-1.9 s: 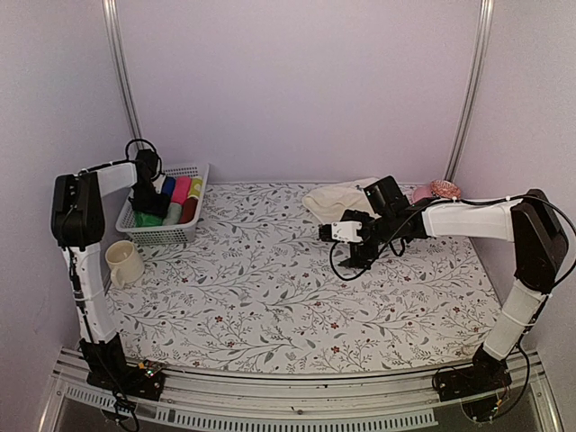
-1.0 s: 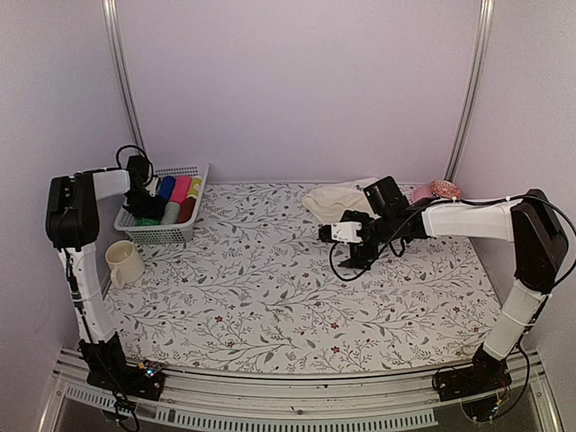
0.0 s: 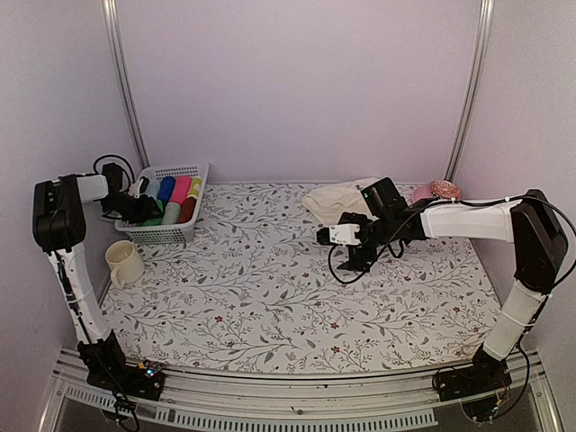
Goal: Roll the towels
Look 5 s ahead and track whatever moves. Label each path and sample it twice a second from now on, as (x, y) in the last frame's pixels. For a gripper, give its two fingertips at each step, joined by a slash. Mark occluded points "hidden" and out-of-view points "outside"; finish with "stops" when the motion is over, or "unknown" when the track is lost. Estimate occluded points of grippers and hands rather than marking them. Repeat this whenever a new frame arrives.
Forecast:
robot's left gripper: (150, 219)/(162, 215) (142, 222)/(162, 220) (153, 226)/(156, 226) (158, 226)/(161, 226) (154, 229)/(166, 226) (141, 218)/(161, 214) (141, 193)/(150, 191) (150, 203)/(150, 203) (153, 208)/(153, 208) (155, 209)/(155, 209) (138, 205)/(158, 205)

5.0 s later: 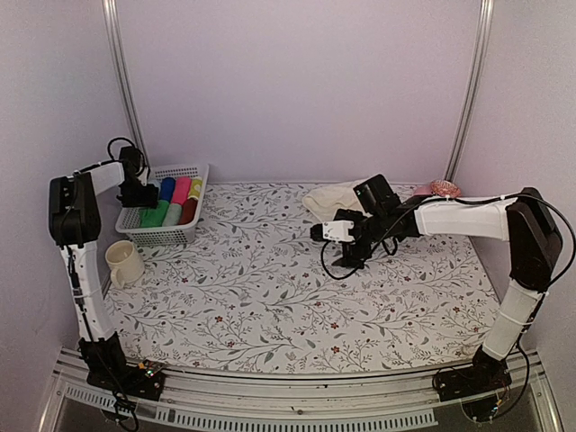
cream towel: (349, 209) (349, 209) (349, 209) (349, 209) (351, 217) (354, 236) (359, 252) (361, 255) stops
robot's left gripper: (138, 205)/(158, 205) (156, 187)/(184, 189) (233, 202)/(262, 216) (230, 210)/(259, 223) (231, 211)/(260, 223) (234, 210)/(262, 222) (238, 210)/(266, 222) (293, 209)/(321, 225) (340, 243)/(359, 267) (334, 238)/(348, 261) (346, 245)/(347, 246)
robot's right gripper: (334, 264)/(333, 228) (362, 174)/(379, 148) (352, 216)/(366, 192) (341, 243)/(350, 222) (343, 242)/(347, 234) (350, 260)/(350, 259) (383, 291)/(382, 290) (391, 258)/(394, 244) (409, 233)/(420, 221) stops

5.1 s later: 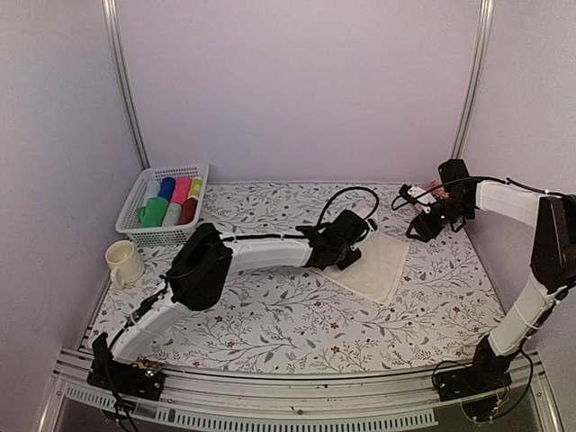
cream towel: (362, 257) (358, 257) (322, 275) stops
robot's left gripper: (347, 244)/(347, 244) (290, 207)/(290, 207) (225, 281)/(246, 280) (226, 277)/(264, 278) (232, 265)/(271, 269) (251, 261)/(287, 270) (275, 253)/(307, 268) (279, 252)/(307, 272) (281, 258)/(306, 281) (285, 262)/(308, 286) (289, 258)/(313, 281)
robot's right gripper: (408, 235)/(419, 223) (405, 239)/(415, 227) (374, 265)/(381, 251) (372, 265)/(379, 252) (332, 245)/(335, 236) (321, 269)/(323, 263) (318, 274)/(321, 269) (318, 273)/(322, 268) (311, 267)/(311, 265) stops

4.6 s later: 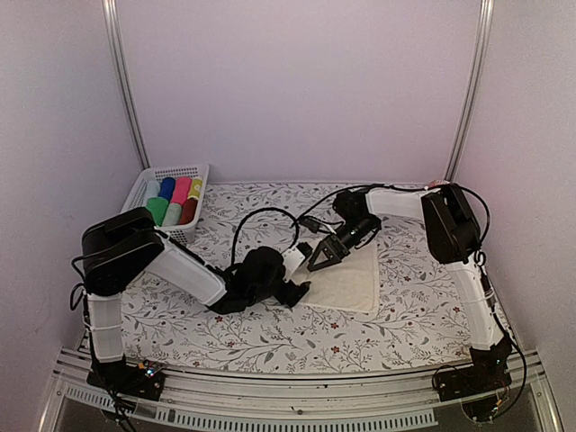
robot's left gripper: (286, 259)/(309, 283) (289, 257)/(312, 279) (294, 252)/(315, 272) (294, 254)/(310, 267) (297, 262)/(304, 267) (296, 266)/(296, 266) (293, 260)/(308, 268) (295, 259)/(315, 270) (291, 254)/(316, 269) (292, 265)/(314, 283) (306, 262)/(325, 279)

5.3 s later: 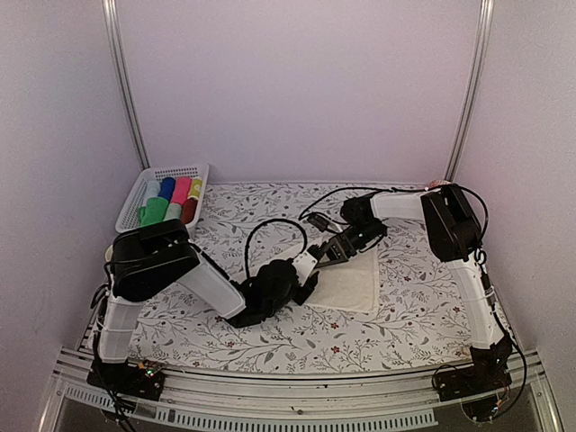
robot's left gripper: (305, 262)/(317, 273) (305, 261)/(314, 269) (304, 259)/(312, 266) (305, 256)/(312, 261) (309, 258)/(309, 258) (284, 247)/(284, 247) (270, 247)/(270, 247) (268, 250)/(268, 250) (267, 246)/(267, 246) (263, 247)/(263, 247) (260, 246)/(260, 246)
robot's right gripper: (316, 264)/(311, 266) (316, 264)/(311, 266) (316, 265)/(311, 266) (316, 265)/(311, 266) (316, 265)/(311, 266) (328, 258)/(324, 255) (356, 246)/(362, 236) (370, 242)/(381, 231) (370, 243)/(380, 236) (371, 244)/(376, 240) (373, 245)/(374, 245)

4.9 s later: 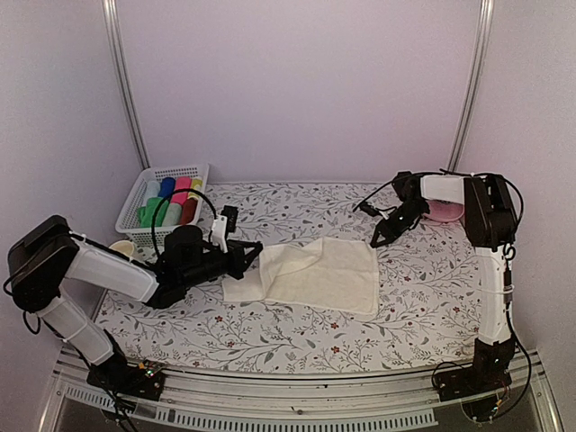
cream towel: (311, 275) (311, 261) (317, 241) (334, 255) (323, 269) (326, 257) (327, 261) (329, 269) (331, 272) stops
robot's left gripper: (261, 246)/(261, 246) (258, 237)/(258, 237) (224, 190)/(224, 190) (210, 224)/(210, 224) (248, 221)/(249, 221) (245, 218)/(245, 218) (244, 235)/(244, 235) (247, 245)/(247, 245) (250, 267)/(250, 267) (249, 273)/(249, 273) (245, 273)/(245, 273)
robot's right gripper: (373, 245)/(374, 245) (372, 236)/(372, 236) (396, 180)/(397, 179) (429, 173)/(429, 173) (397, 217)/(397, 216) (395, 209)/(395, 209) (406, 221)/(406, 220) (414, 231)/(414, 231) (417, 244)/(417, 244) (418, 256)/(418, 256) (421, 256)/(421, 256)

